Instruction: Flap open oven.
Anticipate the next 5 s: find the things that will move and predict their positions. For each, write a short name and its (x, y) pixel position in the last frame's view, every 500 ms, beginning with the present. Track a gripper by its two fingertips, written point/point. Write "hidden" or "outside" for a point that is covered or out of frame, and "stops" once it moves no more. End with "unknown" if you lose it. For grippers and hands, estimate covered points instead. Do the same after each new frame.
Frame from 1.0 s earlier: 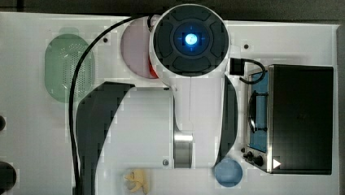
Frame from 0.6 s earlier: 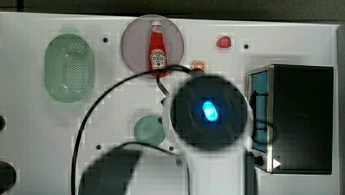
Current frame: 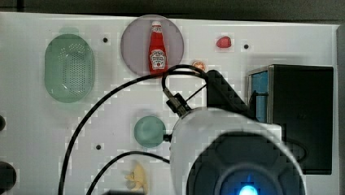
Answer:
oven door with blue panel: (259, 112) (259, 112) (259, 112) (259, 112) (259, 112) (259, 112) (259, 112) (258, 112) (255, 111) (242, 110) (231, 110)
gripper: (202, 134)/(185, 113) (201, 132)/(193, 122) (218, 127)/(209, 120) (248, 123)/(238, 118) (276, 122)/(266, 119) (272, 123)/(263, 121) (268, 119)/(258, 118) (267, 118)/(258, 117) (253, 112)/(243, 112) (229, 110)/(221, 110) (215, 111)/(209, 112)

